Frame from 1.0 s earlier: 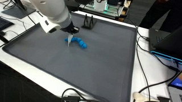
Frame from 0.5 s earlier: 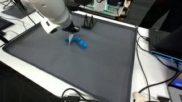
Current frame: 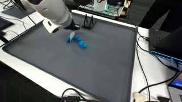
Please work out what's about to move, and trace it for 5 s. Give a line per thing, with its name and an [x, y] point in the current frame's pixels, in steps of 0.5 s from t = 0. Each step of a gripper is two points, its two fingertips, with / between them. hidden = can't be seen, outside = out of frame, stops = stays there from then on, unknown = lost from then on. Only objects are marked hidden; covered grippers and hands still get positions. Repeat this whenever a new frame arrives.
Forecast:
white dough scraper: [72, 35] [73, 33] [73, 29] [75, 22] [81, 16] [85, 13] [87, 16] [88, 18] [87, 20] [86, 22] [86, 22]
gripper: [73, 30]/[73, 30] [73, 28]/[74, 28] [73, 23]/[73, 23] [76, 17]/[76, 17] [82, 11]/[82, 12] [87, 10]/[87, 11] [90, 14]/[90, 14] [90, 17]/[90, 17] [89, 19]/[89, 19] [88, 20]/[88, 20] [88, 21]/[88, 21]

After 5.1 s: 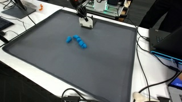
gripper: [88, 21]/[88, 21] [88, 21]/[88, 21] [88, 21]/[88, 21] [88, 21]/[88, 21] [89, 21]/[89, 21] [90, 20]/[89, 22] [91, 18]/[88, 23] [90, 17]/[88, 22] [90, 12]/[88, 18] [85, 4]/[86, 8] outside

